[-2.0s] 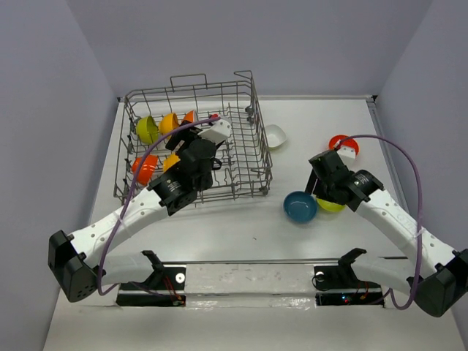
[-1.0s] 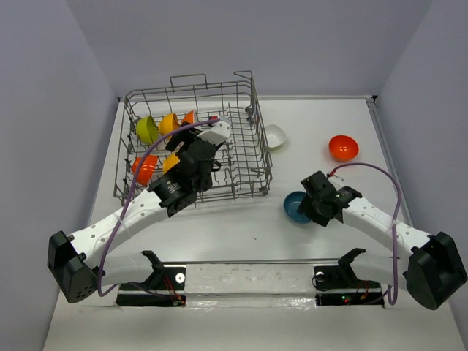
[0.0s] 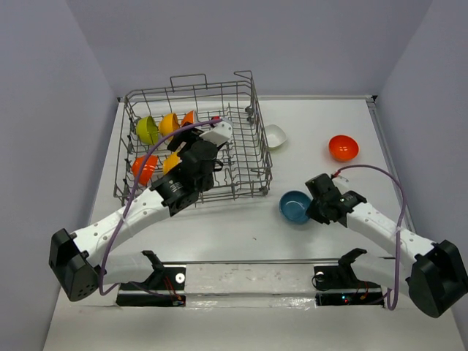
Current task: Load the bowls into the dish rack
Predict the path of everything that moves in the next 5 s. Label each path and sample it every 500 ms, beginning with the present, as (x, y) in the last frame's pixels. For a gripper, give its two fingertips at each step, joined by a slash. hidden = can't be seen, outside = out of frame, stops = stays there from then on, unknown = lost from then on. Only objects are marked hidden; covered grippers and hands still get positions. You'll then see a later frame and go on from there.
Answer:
blue bowl: (296, 207) (304, 166) (283, 113) (247, 103) (238, 108) (238, 109) (238, 110) (231, 114) (219, 115) hidden (192, 133)
robot's left gripper: (177, 130)/(198, 139) (181, 129)/(202, 138) (184, 100)/(212, 106) (216, 102)/(240, 107) (218, 107)/(236, 111) (220, 108)/(227, 109) (219, 109)/(222, 110) (213, 110)/(214, 110) (190, 114)/(191, 114) (175, 126)/(176, 126) (184, 136)/(184, 136)
robot's right gripper: (310, 215)/(310, 215) (319, 174)/(319, 174) (298, 119)/(298, 119) (264, 107)/(264, 107) (253, 111)/(253, 111) (256, 110)/(256, 110) (254, 112)/(254, 112) (255, 100)/(263, 101) (266, 104)/(276, 106) (282, 110)/(293, 112) (285, 115)/(296, 117)

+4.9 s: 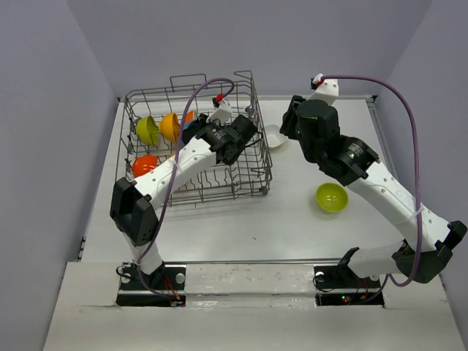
blue bowl: (192, 132) (190, 139) (184, 144) (180, 146) (178, 146) (177, 146) (175, 148) (173, 147) stops
grey wire dish rack: (195, 143) (195, 143) (195, 143) (195, 143) (195, 143) (194, 143) (193, 146) (191, 149) stops
robot's left gripper: (181, 134)/(182, 134) (184, 138)/(184, 139) (177, 145)/(177, 145) (172, 145)/(172, 145) (170, 145)/(170, 146) (169, 146)/(170, 146) (167, 146)/(167, 146) (166, 146)/(166, 146) (164, 146)/(164, 146) (167, 147)/(168, 147) (163, 145)/(164, 145)
robot's right gripper: (285, 114)/(296, 116) (285, 119)/(295, 120) (277, 125)/(288, 126) (266, 137)/(276, 137) (265, 148)/(266, 148) (263, 150)/(263, 150) (261, 154)/(261, 154) (260, 160)/(260, 160) (260, 164)/(261, 164) (252, 152)/(270, 152) (246, 131)/(265, 132)

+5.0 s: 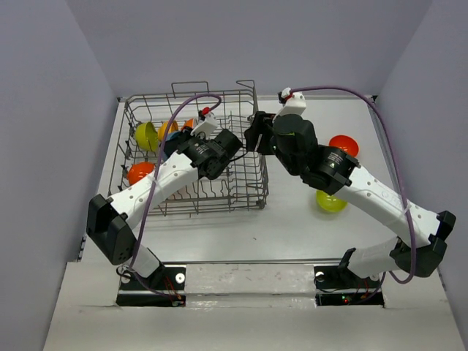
blue bowl: (173, 144) hidden hidden (197, 124) (199, 122) (200, 119) (200, 118) (200, 119) (198, 121) (196, 123) (194, 125)
robot's left gripper: (163, 145)/(164, 145) (160, 146)/(160, 146) (154, 134)/(155, 134) (176, 121)/(176, 122) (178, 117)/(178, 117) (179, 117)/(179, 117) (178, 114)/(178, 114) (178, 115)/(178, 116) (174, 117)/(175, 117) stops
robot's right gripper: (246, 131)/(265, 132) (244, 127)/(264, 127) (232, 125)/(250, 123) (216, 125)/(231, 123) (208, 130)/(220, 128) (215, 121)/(215, 121) (214, 119)/(214, 119) (216, 124)/(216, 124) (212, 130)/(213, 130) (209, 132)/(210, 133) (208, 132)/(209, 133)

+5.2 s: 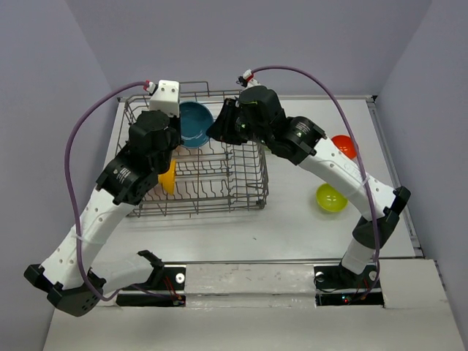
blue bowl: (194, 125) (187, 131) (180, 137) (177, 144) (177, 150) (178, 152) (179, 154) (180, 156) (181, 158) (182, 161) (183, 163)
robot's left gripper: (170, 117)/(171, 117) (165, 121)/(166, 121) (172, 135)/(173, 135) (166, 144)/(166, 145) (171, 146)/(172, 146) (171, 147)/(172, 148) (174, 148)/(174, 149) (174, 148)/(175, 148) (175, 151)/(175, 151) stops
robot's right gripper: (206, 134)/(211, 134) (210, 128)/(220, 129) (252, 115)/(264, 117) (269, 125)/(281, 126) (283, 131)/(296, 132) (291, 135)/(304, 136) (292, 137)/(305, 138) (296, 137)/(310, 139) stops

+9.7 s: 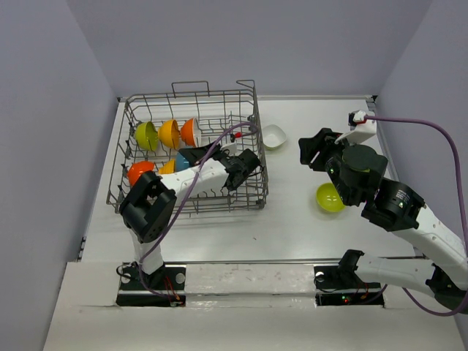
robot's left gripper: (182, 151)/(182, 152) (184, 151)/(184, 152) (185, 151)/(187, 155) (185, 151)/(188, 157) (186, 152)/(190, 158) (186, 154)/(191, 159) (187, 155)/(192, 161) (189, 164)/(195, 170) (189, 166)/(196, 172) (186, 163)/(196, 170) (190, 162)/(202, 169)

